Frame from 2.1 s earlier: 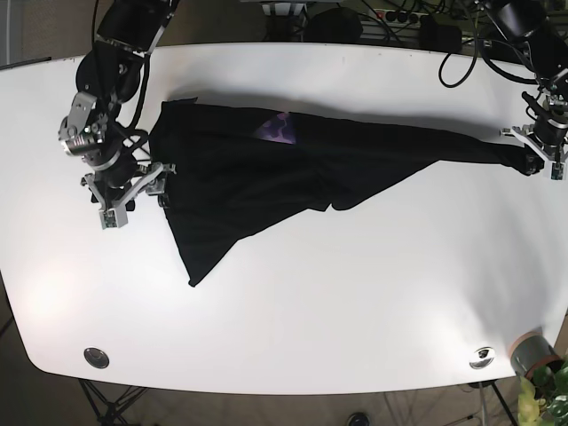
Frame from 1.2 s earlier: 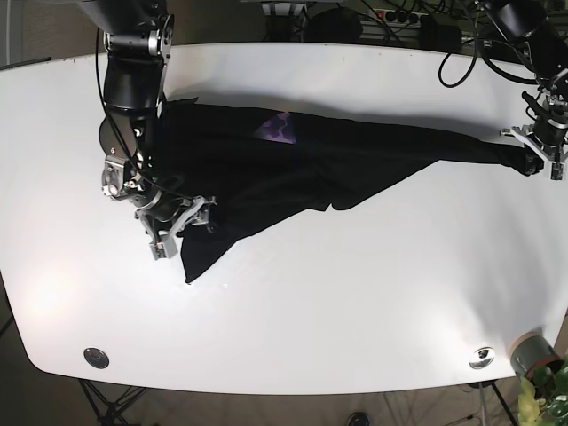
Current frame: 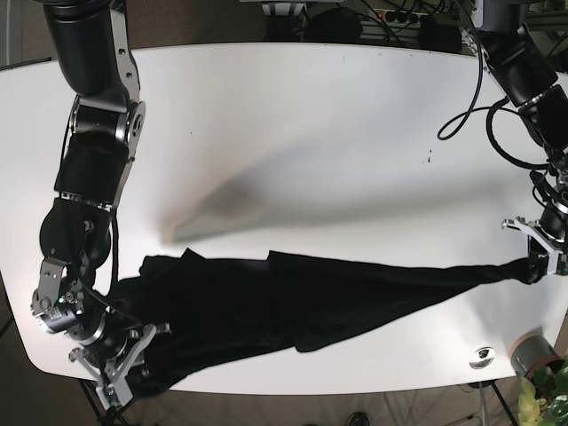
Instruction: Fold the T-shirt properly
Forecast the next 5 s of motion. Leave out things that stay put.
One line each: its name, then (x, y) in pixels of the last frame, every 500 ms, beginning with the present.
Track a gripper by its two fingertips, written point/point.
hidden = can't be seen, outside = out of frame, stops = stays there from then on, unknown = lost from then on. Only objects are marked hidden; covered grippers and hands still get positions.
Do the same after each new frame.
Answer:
black printed T-shirt: (268, 311) (280, 372) (264, 382) (260, 359) (264, 296) (291, 227) (287, 209) (282, 192) (280, 185) stops
robot's left gripper: (538, 283)/(536, 283) outside outside outside/(566, 353) (523, 288)/(521, 287) (518, 226)/(516, 225) (517, 191)/(496, 185) (535, 171)/(510, 169) (500, 205)/(473, 198) (431, 222)/(403, 205) (428, 208)/(402, 193)
robot's right gripper: (152, 372)/(148, 373) outside outside outside (148, 349)/(144, 350) (149, 253)/(145, 254) (156, 216)/(152, 217) (170, 166)/(163, 168) (180, 164)/(155, 170) (181, 169)/(156, 175) (181, 171)/(156, 176)

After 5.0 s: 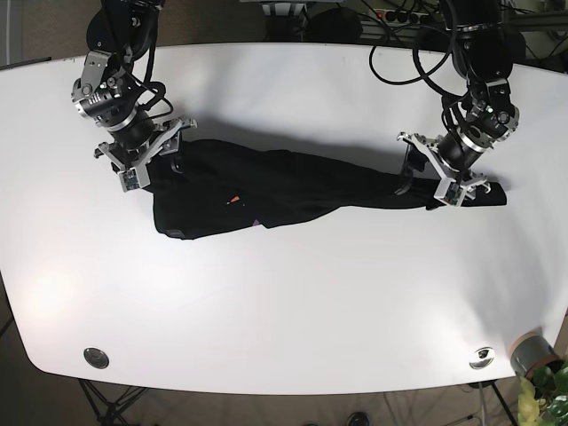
black printed T-shirt: (280, 185) (279, 185) (279, 184) (280, 184) (280, 184) (282, 184) (266, 220) (237, 281) (208, 342) (235, 349) (243, 349)
robot's left gripper: (428, 208)/(402, 193) (430, 205)/(403, 189) (429, 203)/(402, 188) (429, 201)/(402, 186) (429, 200)/(403, 185) (429, 199)/(403, 184) (430, 199)/(403, 185) (444, 201)/(417, 188) (459, 206)/(431, 195) (465, 235)/(435, 222) (464, 242)/(434, 229)
robot's right gripper: (181, 171)/(156, 176) (175, 182)/(136, 191) (175, 185)/(136, 190) (183, 211)/(147, 217) (199, 193)/(164, 199) (185, 192)/(179, 193) (167, 248)/(163, 249) (158, 385)/(153, 386) outside outside outside

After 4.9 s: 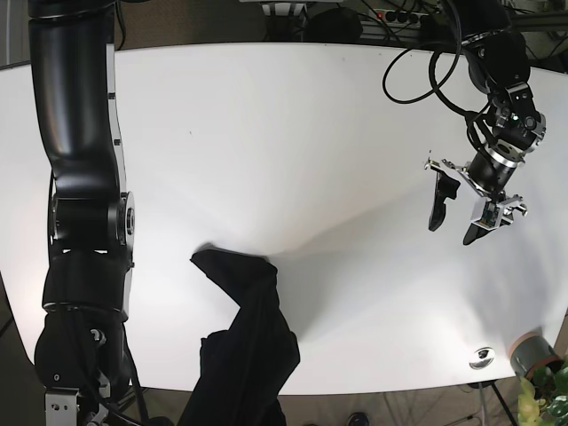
black printed T-shirt: (243, 349) (241, 349) (240, 348) (238, 348) (238, 348) (238, 348) (241, 351) (255, 366) (277, 383) (271, 391) (289, 300)
robot's left gripper: (466, 242)/(436, 229) (395, 259)/(368, 240) (299, 268)/(276, 248) (286, 263)/(260, 253) (274, 269)/(246, 259) (270, 295)/(242, 284) (260, 293)/(254, 291) (297, 326)/(295, 326) (407, 396)/(406, 396) (455, 394)/(454, 393) (452, 307)/(451, 306)
robot's right gripper: outside outside outside outside outside outside outside outside outside outside (139, 341)/(134, 342)

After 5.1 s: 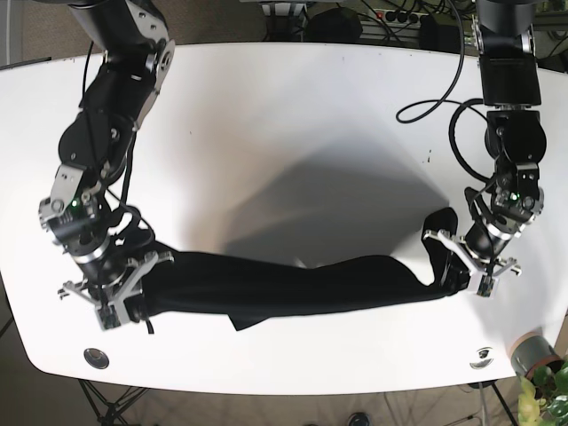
black printed T-shirt: (293, 282) (286, 220) (300, 182) (300, 174) (296, 167) stops
robot's left gripper: (454, 289)/(453, 288) (449, 211)/(448, 211) (466, 167)/(465, 166) (462, 160)/(461, 159) (468, 147)/(449, 131) (462, 150)/(443, 131) (454, 180)/(433, 162) (455, 250)/(430, 239) (424, 282)/(393, 270) (378, 271)/(350, 259) (362, 267)/(334, 254)
robot's right gripper: (141, 309)/(136, 310) (146, 206)/(142, 207) (157, 155)/(154, 156) (161, 143)/(158, 143) (160, 141)/(157, 141) (159, 141)/(155, 141) (174, 141)/(140, 145) (172, 173)/(136, 178) (170, 183)/(134, 187) (171, 183)/(135, 187) (170, 195)/(134, 199)

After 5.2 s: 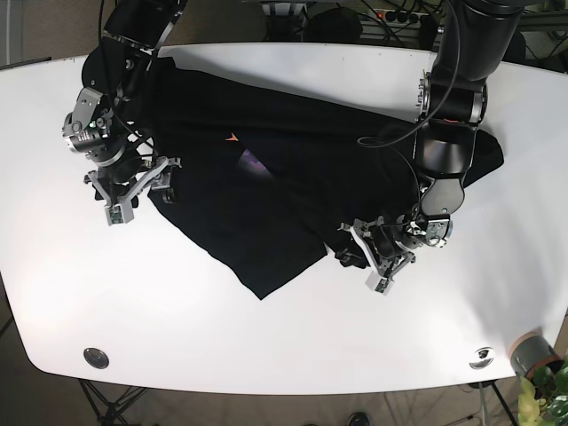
black printed T-shirt: (293, 166) (295, 166) (300, 175) (305, 184) (313, 187) (322, 190) (332, 190) (344, 187) (349, 181) (350, 179) (352, 201)
robot's left gripper: (358, 260)/(342, 253) (362, 250)/(361, 249) (366, 263)/(365, 262) (402, 284)/(401, 284) (436, 281)/(435, 281) (497, 276)/(496, 276) (538, 211)/(537, 211) (541, 174)/(540, 173) (555, 157)/(554, 157) (554, 159)/(553, 158) (554, 168)/(553, 168)
robot's right gripper: (170, 203)/(135, 206) (174, 207)/(144, 207) (178, 213)/(148, 211) (168, 211)/(138, 211) (165, 183)/(133, 186) (181, 154)/(149, 159) (192, 156)/(160, 161) (240, 152)/(210, 159) (251, 148)/(221, 154) (249, 136)/(232, 140) (224, 155)/(221, 155)

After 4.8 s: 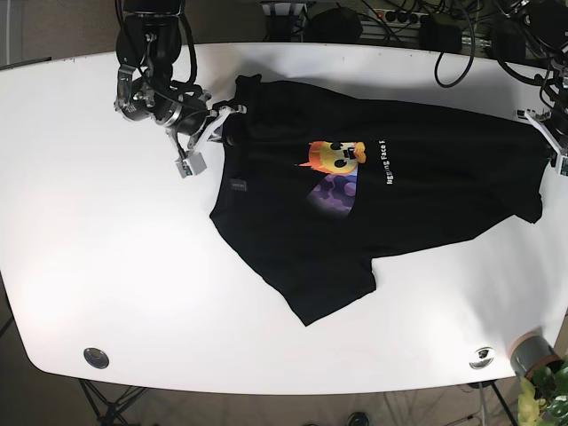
black printed T-shirt: (350, 181) (356, 231) (362, 280) (367, 330) (355, 367) (360, 329) (331, 270) (303, 224) (312, 193) (317, 174) (319, 167)
robot's left gripper: (554, 159)/(552, 159) (560, 199)/(559, 199) (533, 300)/(532, 299) (538, 404)/(537, 404) outside (558, 374)/(557, 374) (526, 282)/(524, 281) (526, 194)/(525, 194) (527, 144)/(526, 144) (536, 132)/(515, 127) (540, 142)/(513, 135)
robot's right gripper: (241, 141)/(238, 142) (200, 196)/(197, 196) (172, 290)/(168, 291) (159, 394)/(156, 395) outside (138, 378)/(135, 379) (135, 275)/(132, 276) (152, 183)/(149, 183) (161, 141)/(158, 141) (168, 132)/(142, 134) (165, 174)/(136, 176)

